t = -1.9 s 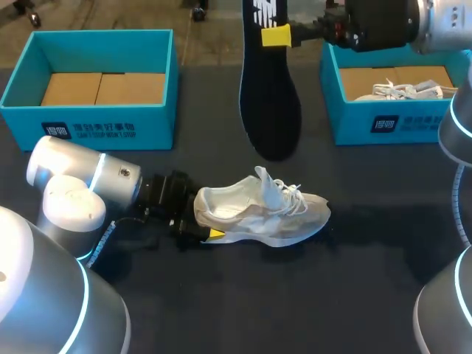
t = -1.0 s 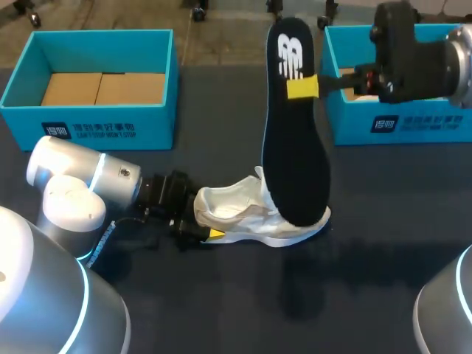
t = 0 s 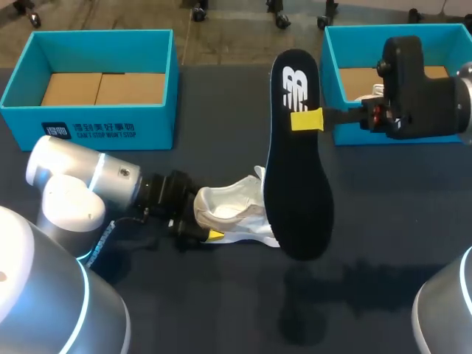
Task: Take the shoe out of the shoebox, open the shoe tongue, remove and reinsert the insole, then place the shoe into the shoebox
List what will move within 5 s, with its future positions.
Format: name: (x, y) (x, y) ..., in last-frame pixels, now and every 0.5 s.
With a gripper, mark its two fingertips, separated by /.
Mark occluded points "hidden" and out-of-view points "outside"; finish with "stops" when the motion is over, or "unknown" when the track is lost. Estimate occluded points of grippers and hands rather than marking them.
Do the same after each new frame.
robot's left gripper: (226, 206)/(223, 234) (211, 205)/(209, 236) (197, 193)/(193, 225) (194, 183)/(190, 215) (195, 178)/(191, 208) (200, 170)/(198, 200) (211, 172)/(208, 205) (221, 169)/(221, 201) (241, 170)/(243, 199) (250, 192)/(250, 207) (250, 201)/(250, 201)

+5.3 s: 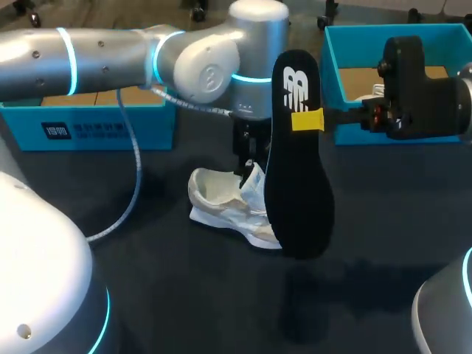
white sneaker: (250, 208) (248, 200) (246, 196) (249, 197) (256, 200) (260, 202) stops
black and blue insole: (298, 160) (298, 160) (298, 160) (298, 160) (298, 160) (298, 160) (300, 156) (304, 149) (317, 145) (323, 144) (319, 142)
robot's left gripper: (248, 198)/(248, 198) (251, 191)/(251, 191) (257, 187)/(257, 187) (257, 189)/(256, 189) (265, 193)/(265, 193) (273, 199)/(268, 198) (294, 188)/(262, 184) (300, 166)/(261, 165) (291, 127)/(250, 132) (278, 107)/(237, 119) (258, 90)/(219, 105)
robot's right gripper: (292, 124)/(292, 124) (292, 124)/(292, 124) (292, 124)/(292, 124) (292, 124)/(292, 124) (292, 124)/(292, 124) (292, 124)/(292, 124) (292, 124)/(292, 124) (295, 117)/(295, 117) (320, 105)/(320, 105) (333, 107)/(333, 107) (323, 101)/(323, 102)

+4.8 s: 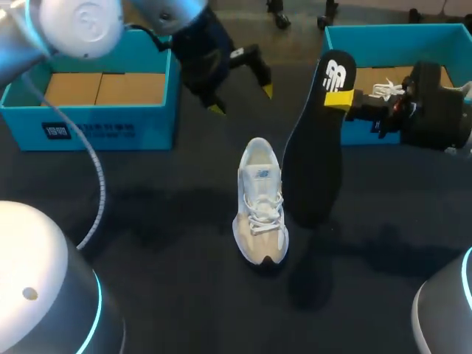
black and blue insole: (319, 143) (319, 140) (316, 128) (310, 120) (304, 112) (286, 109) (264, 106) (256, 105) (247, 104) (235, 105) (225, 108)
robot's left gripper: (268, 96)/(228, 111) (239, 86)/(207, 103) (218, 80)/(200, 108) (202, 81)/(196, 115) (200, 79)/(197, 112) (209, 83)/(212, 116) (230, 86)/(235, 116) (250, 96)/(251, 105) (256, 104)/(256, 105) (234, 102)/(234, 103) (225, 106)/(225, 107)
robot's right gripper: (326, 102)/(325, 102) (327, 98)/(327, 99) (323, 86)/(323, 87) (311, 70)/(311, 71) (308, 68)/(308, 69) (286, 71)/(286, 72) (265, 69)/(265, 71) (253, 72)/(253, 73) (256, 68)/(258, 82) (284, 71)/(288, 105) (307, 73)/(304, 106)

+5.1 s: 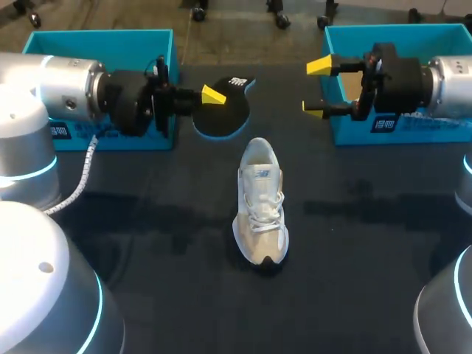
black and blue insole: (223, 108) (222, 106) (229, 100) (236, 96) (237, 96) (236, 109) (239, 123) (244, 132) stops
robot's left gripper: (225, 103)/(225, 105) (223, 101)/(223, 103) (228, 110)/(228, 112) (236, 95)/(236, 97) (236, 93)/(237, 94) (234, 98)/(235, 98) (240, 106)/(240, 106) (245, 113)/(245, 112) stops
robot's right gripper: (307, 72)/(303, 105) (306, 72)/(302, 104) (306, 72)/(303, 104) (306, 72)/(302, 104) (305, 72)/(302, 104) (303, 73)/(303, 105) (292, 71)/(299, 102) (279, 60)/(300, 96) (263, 53)/(297, 87) (246, 53)/(291, 79) (245, 61)/(296, 71)

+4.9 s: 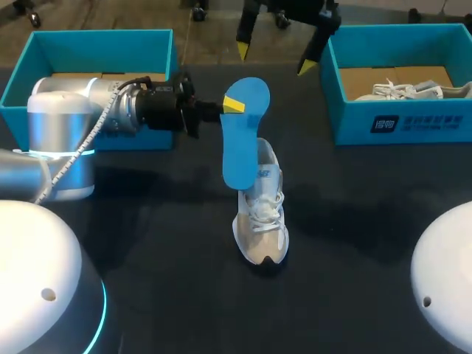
black and blue insole: (243, 132) (243, 132) (243, 132) (243, 132) (243, 132) (243, 132) (243, 132) (243, 132) (241, 124) (238, 99) (239, 73)
robot's left gripper: (244, 110)/(244, 110) (244, 110)/(244, 110) (244, 110)/(244, 110) (244, 110)/(244, 110) (244, 110)/(244, 110) (244, 110)/(244, 110) (244, 110)/(244, 110) (244, 110)/(244, 110) (242, 106)/(242, 106) (237, 86)/(237, 86) (238, 67)/(238, 67)
robot's right gripper: (245, 60)/(295, 72) (237, 64)/(288, 68) (224, 67)/(275, 72) (224, 63)/(275, 72) (258, 70)/(305, 87) (279, 78)/(319, 99) (287, 85)/(319, 111) (293, 95)/(315, 124) (303, 97)/(312, 128) (309, 98)/(311, 130) (309, 98)/(311, 130)

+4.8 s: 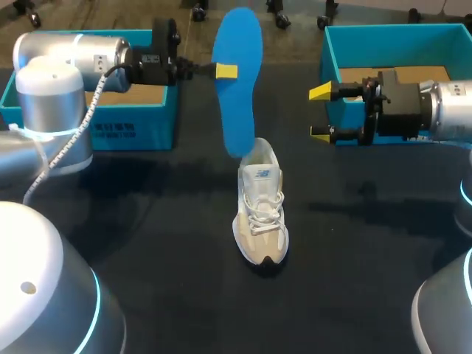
black and blue insole: (237, 78) (240, 66) (241, 63) (241, 66) (242, 77) (248, 94) (255, 97) (271, 99) (282, 100) (286, 97) (290, 90)
robot's left gripper: (237, 71)/(237, 71) (239, 65)/(239, 65) (241, 69)/(241, 70) (240, 71)/(240, 72) (244, 80)/(243, 81) (247, 94)/(247, 95) (255, 98)/(254, 98) (271, 101)/(271, 102) (283, 100)/(282, 101) (279, 89)/(278, 102) (256, 74)/(250, 117)
robot's right gripper: (309, 98)/(311, 130) (309, 98)/(311, 130) (309, 98)/(311, 130) (309, 98)/(311, 130) (309, 97)/(311, 129) (307, 98)/(307, 130) (292, 98)/(294, 129) (281, 107)/(282, 122) (280, 110)/(280, 119) (284, 112)/(284, 114) (290, 112)/(290, 113)

